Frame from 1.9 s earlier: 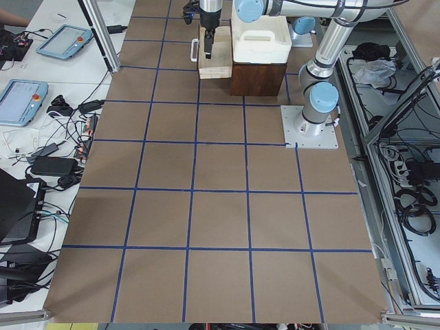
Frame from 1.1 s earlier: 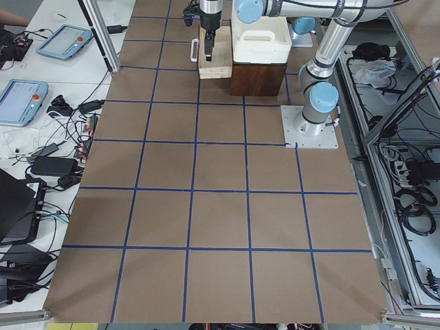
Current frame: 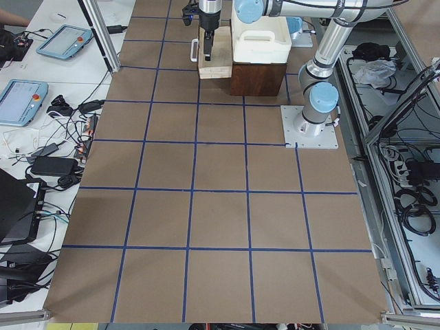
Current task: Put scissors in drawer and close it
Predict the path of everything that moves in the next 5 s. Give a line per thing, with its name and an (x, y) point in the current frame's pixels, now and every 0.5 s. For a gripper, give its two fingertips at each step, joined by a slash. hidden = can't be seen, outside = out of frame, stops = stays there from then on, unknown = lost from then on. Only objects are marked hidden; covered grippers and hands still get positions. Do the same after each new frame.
robot's right gripper: outside outside (195, 1)/outside (195, 7)/(182, 6) (195, 8)/(183, 8) (194, 9)/(183, 8) (193, 9)/(184, 9) (191, 9)/(186, 9) (190, 2)/(185, 2) outside outside

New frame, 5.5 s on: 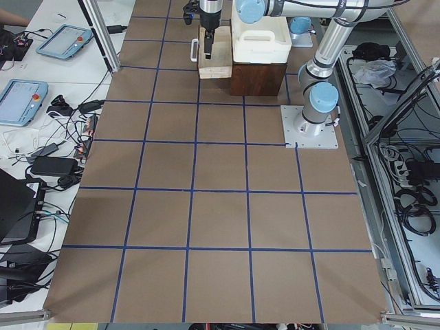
robot's left gripper: (208, 59)/(210, 45) (208, 60)/(211, 45) (208, 60)/(211, 45) (209, 60)/(211, 46) (209, 60)/(211, 46) (209, 60)/(211, 46) (208, 60)/(210, 47) (208, 62)/(210, 48) (204, 64)/(206, 50) (194, 59)/(194, 46) (186, 55)/(186, 43)
robot's right gripper: outside (209, 4)/(203, 4) (211, 29)/(205, 29) (213, 43)/(207, 44) (214, 47)/(208, 47) (215, 47)/(207, 47) (217, 40)/(200, 40) (212, 16)/(195, 13) outside outside outside

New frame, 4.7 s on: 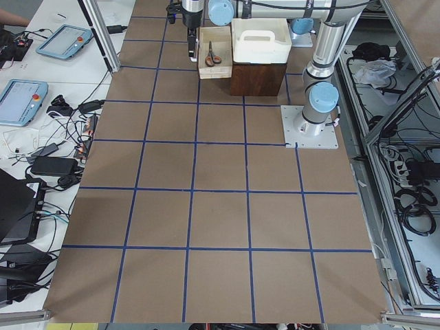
robot's left gripper: (191, 57)/(191, 45) (184, 56)/(184, 44) (180, 62)/(179, 50) (183, 67)/(181, 56) (188, 68)/(185, 57) (191, 68)/(188, 57) (194, 66)/(191, 55) (197, 65)/(194, 55) (198, 65)/(195, 55) (196, 65)/(193, 55) (201, 64)/(197, 54)

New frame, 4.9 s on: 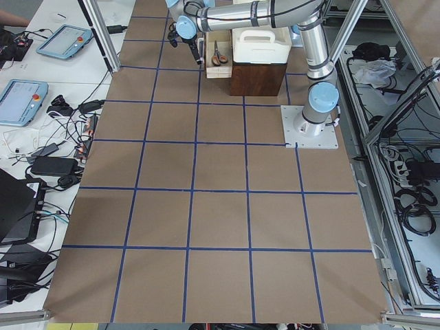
wooden drawer with white handle: (221, 52) (226, 52) (230, 52) (234, 52) (239, 52) (243, 52) (245, 52) stops
robot's left gripper: (200, 64)/(196, 54) (205, 63)/(201, 54) (209, 63)/(206, 54) (213, 63)/(210, 55) (218, 63)/(215, 54) (222, 63)/(219, 54) (224, 62)/(221, 54) (226, 62)/(223, 54) (218, 60)/(215, 52) (200, 58)/(200, 46) (184, 58)/(186, 44)

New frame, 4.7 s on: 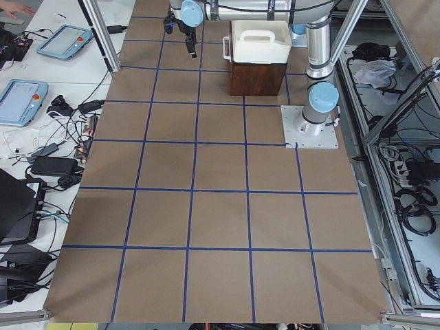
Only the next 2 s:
robot's left gripper: (195, 57)/(195, 45) (181, 59)/(183, 44) (184, 62)/(186, 48) (193, 60)/(195, 46) (197, 61)/(198, 48)

